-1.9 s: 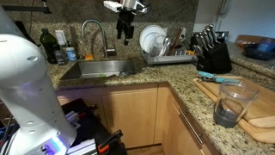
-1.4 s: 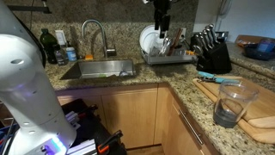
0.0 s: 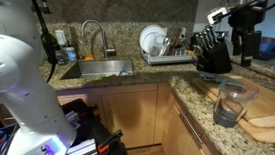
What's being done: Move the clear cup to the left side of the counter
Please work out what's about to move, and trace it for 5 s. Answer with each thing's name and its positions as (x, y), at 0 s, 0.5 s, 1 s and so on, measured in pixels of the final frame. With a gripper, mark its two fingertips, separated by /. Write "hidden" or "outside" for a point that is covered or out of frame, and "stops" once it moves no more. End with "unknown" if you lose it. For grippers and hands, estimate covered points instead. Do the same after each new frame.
clear plastic cup: (234, 104) (234, 104) (234, 104) (234, 104) (234, 104) (234, 104) (229, 99) (217, 75) (188, 56) (175, 58) (165, 62)
gripper: (247, 65)/(237, 55) (243, 70)/(236, 60) (222, 78)/(219, 68) (242, 73)/(235, 64) (237, 92)/(234, 82) (234, 97)/(232, 90) (230, 91)/(230, 89) (217, 67)/(216, 66) (185, 45)/(184, 44) (180, 48)/(179, 48) (159, 56)/(158, 55)

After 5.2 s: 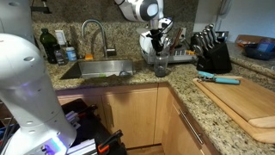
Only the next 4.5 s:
clear plastic cup: (161, 64) (159, 65) (159, 65) (159, 65) (156, 66) (143, 65) (146, 65) stops
gripper: (158, 56)/(157, 55) (155, 58)/(154, 57) (155, 58)/(154, 57) (155, 58)/(153, 58) (151, 59)/(149, 59) (139, 58)/(137, 58) (142, 58)/(140, 58) (142, 58)/(140, 58) (142, 59)/(138, 58) (143, 54)/(135, 53)

